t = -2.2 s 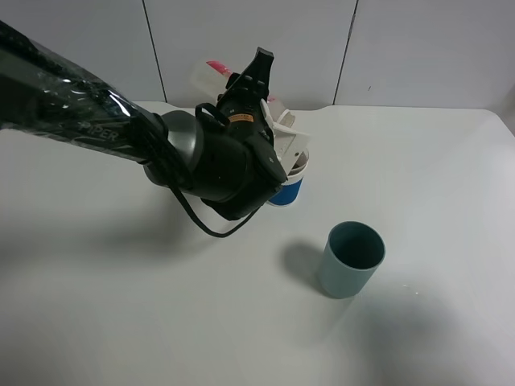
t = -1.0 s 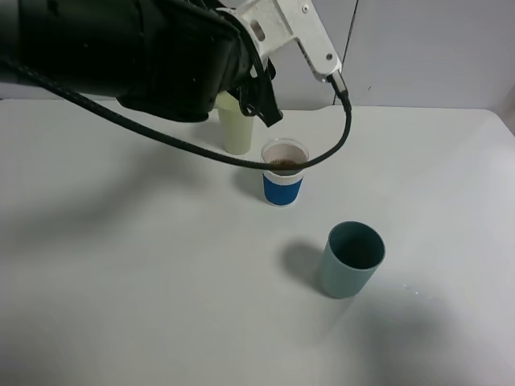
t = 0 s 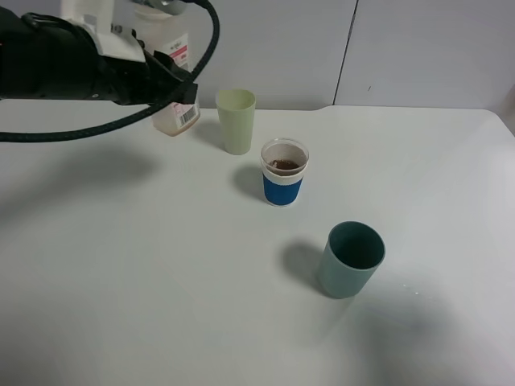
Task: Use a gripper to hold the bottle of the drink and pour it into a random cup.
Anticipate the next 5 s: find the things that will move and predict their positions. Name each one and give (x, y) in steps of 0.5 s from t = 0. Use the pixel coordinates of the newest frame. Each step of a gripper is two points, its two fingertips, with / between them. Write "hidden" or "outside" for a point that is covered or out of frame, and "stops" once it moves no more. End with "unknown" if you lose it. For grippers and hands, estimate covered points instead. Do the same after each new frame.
clear plastic drink bottle with label: (167, 73) (121, 101) (96, 127) (105, 145) (117, 160) (124, 174) (127, 176) (128, 176) stops
black robot gripper: (194, 93)/(158, 56) (149, 116)/(111, 88) (122, 137)/(85, 117) (127, 158)/(92, 139) (140, 182)/(105, 159) (147, 200)/(113, 173) (149, 205)/(115, 176) (149, 207)/(116, 177) (150, 211)/(117, 180) (152, 212)/(119, 182) (159, 198)/(109, 177)

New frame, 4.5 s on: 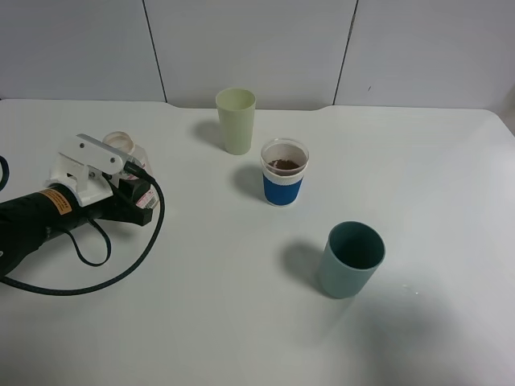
black robot gripper: (152, 212)/(120, 182) (158, 199)/(109, 178) (161, 183)/(98, 168) (136, 160)/(74, 148) (95, 125)/(31, 119) outside outside outside outside outside outside

